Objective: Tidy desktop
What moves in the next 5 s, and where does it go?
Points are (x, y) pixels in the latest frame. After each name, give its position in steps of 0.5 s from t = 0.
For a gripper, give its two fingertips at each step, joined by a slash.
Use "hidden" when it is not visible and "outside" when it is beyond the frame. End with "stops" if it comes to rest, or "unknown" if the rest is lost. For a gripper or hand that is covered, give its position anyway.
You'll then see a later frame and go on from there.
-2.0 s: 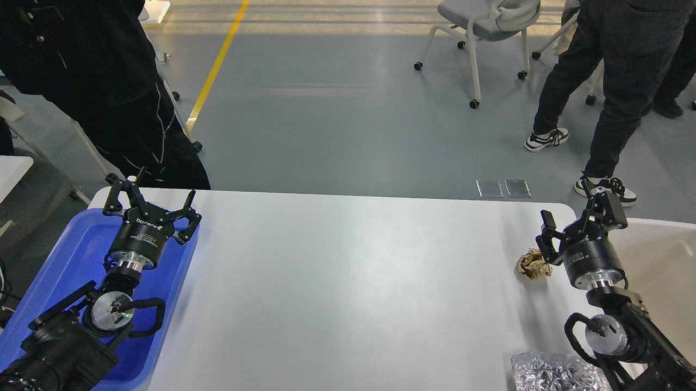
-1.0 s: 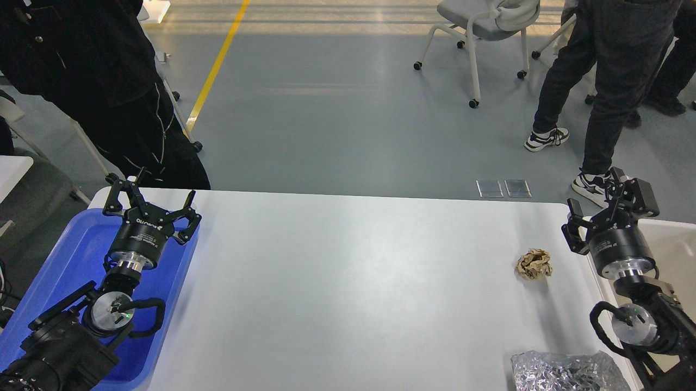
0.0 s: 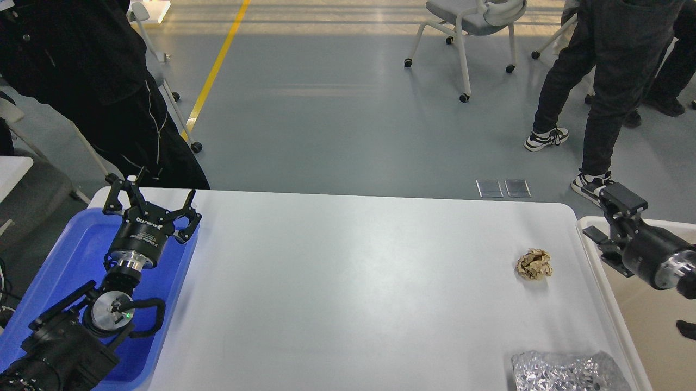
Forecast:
crinkled silver foil tray: (569, 379) (569, 379) (569, 379) (569, 379) (569, 379) (569, 379) (569, 379) (565, 375) (570, 362) (605, 330) (625, 282)
robot's right gripper: (594, 178)/(589, 217) (592, 216)/(615, 244) (588, 274)/(624, 284) (604, 355)/(644, 353) (612, 373)/(654, 375) (597, 373)/(636, 375) (594, 373)/(602, 373) (597, 368)/(597, 368) (604, 339)/(604, 339) (644, 289)/(644, 289) (667, 248)/(667, 248)

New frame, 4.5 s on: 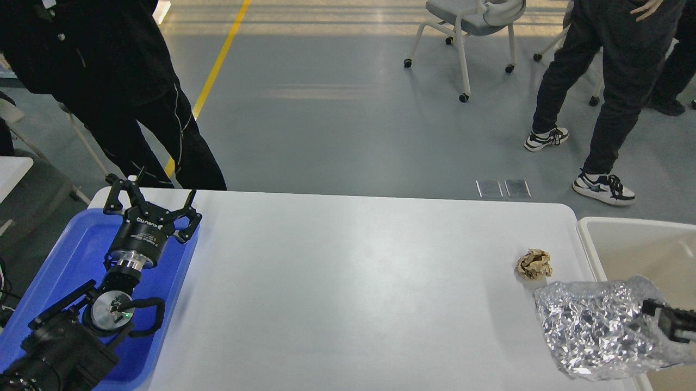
crinkled silver foil tray: (607, 328) (626, 279) (656, 256) (674, 254) (674, 270) (674, 287) (679, 296) (685, 298) hidden hidden hidden
robot's right gripper: (646, 287)/(646, 287) (668, 247)/(668, 247) outside outside outside outside outside outside outside outside outside/(689, 312)

